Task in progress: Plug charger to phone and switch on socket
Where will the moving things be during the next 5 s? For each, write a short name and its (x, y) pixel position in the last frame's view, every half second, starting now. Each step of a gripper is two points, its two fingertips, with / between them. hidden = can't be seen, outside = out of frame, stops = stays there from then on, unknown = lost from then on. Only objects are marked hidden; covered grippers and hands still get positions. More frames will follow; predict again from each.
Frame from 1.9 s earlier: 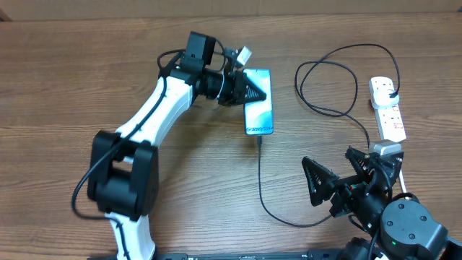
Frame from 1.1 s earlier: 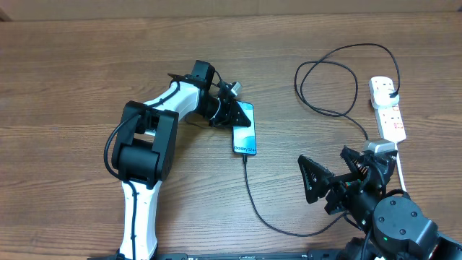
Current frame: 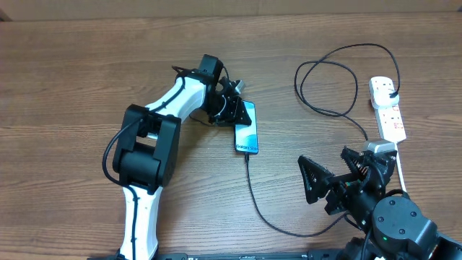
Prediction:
robot's left gripper: (242, 124)/(249, 123) (240, 123)/(249, 121) (239, 123)/(249, 121) (233, 121)/(251, 118) (187, 121)/(219, 118) (132, 130)/(175, 126) (106, 170)/(150, 160) (89, 182)/(134, 167) (79, 196)/(123, 181) (84, 214)/(128, 198) (84, 214)/(128, 198)
robot's right gripper: (303, 158)/(343, 151) (303, 159)/(343, 151) (300, 158)/(340, 151) (292, 156)/(333, 150) (271, 154)/(311, 147) (326, 121)/(355, 139) (401, 123)/(401, 123) (399, 115)/(399, 115) (400, 108)/(400, 108) (394, 110)/(394, 110) (398, 107)/(398, 107)

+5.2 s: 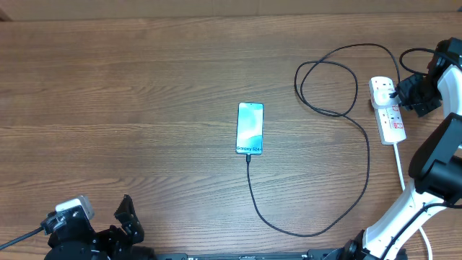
robot's left gripper: (84, 214)/(128, 198) (84, 214)/(128, 198) (70, 239)/(113, 219) (70, 239)/(113, 220) (69, 241)/(113, 222) (59, 200)/(106, 187) (112, 148)/(153, 147) (125, 149)/(164, 151) (127, 152)/(166, 153) stops
robot's right gripper: (401, 104)/(401, 104) (394, 109)/(394, 109) (437, 78)/(437, 78) outside outside outside outside outside outside outside outside

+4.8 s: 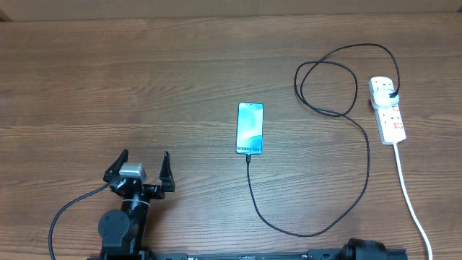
robot's right gripper: outside outside outside outside (364, 145)/(406, 136) (338, 140)/(374, 136) (331, 146)/(364, 147) (332, 146)/(365, 148) (338, 140)/(372, 143) (353, 140)/(386, 148) (355, 141)/(392, 149)

